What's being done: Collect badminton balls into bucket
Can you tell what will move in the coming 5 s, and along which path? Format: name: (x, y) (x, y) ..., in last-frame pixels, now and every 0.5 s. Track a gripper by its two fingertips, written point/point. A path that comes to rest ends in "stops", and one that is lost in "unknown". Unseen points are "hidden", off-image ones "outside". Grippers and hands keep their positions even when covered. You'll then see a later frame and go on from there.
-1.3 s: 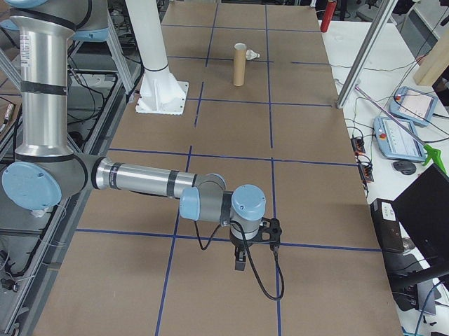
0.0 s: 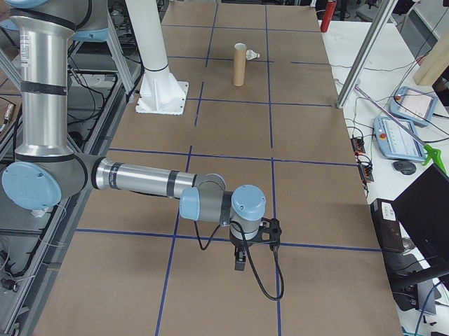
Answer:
right gripper: outside outside outside (248, 33)/(257, 32) (243, 40)/(256, 39) (241, 48)/(256, 45) (247, 51)/(261, 47) (249, 53)/(262, 49) (251, 53)/(260, 50) (252, 52)/(257, 50) (253, 49)/(255, 48)

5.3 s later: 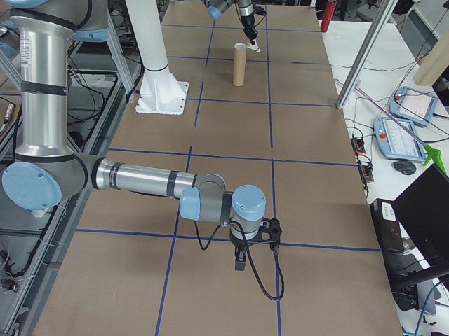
white shuttlecock: (253, 46) (254, 37) (255, 29) (252, 27) (248, 27) (244, 27) (242, 30) (241, 33) (240, 39) (241, 45) hidden
right gripper: (252, 45)/(254, 44) (253, 36)/(255, 35) (254, 27)/(256, 27) (251, 25)/(253, 24) (247, 25)/(250, 24) (244, 25)/(246, 24) (242, 29)/(244, 28) (241, 33)/(243, 32) (241, 38)/(242, 36) (241, 42)/(243, 40) outside

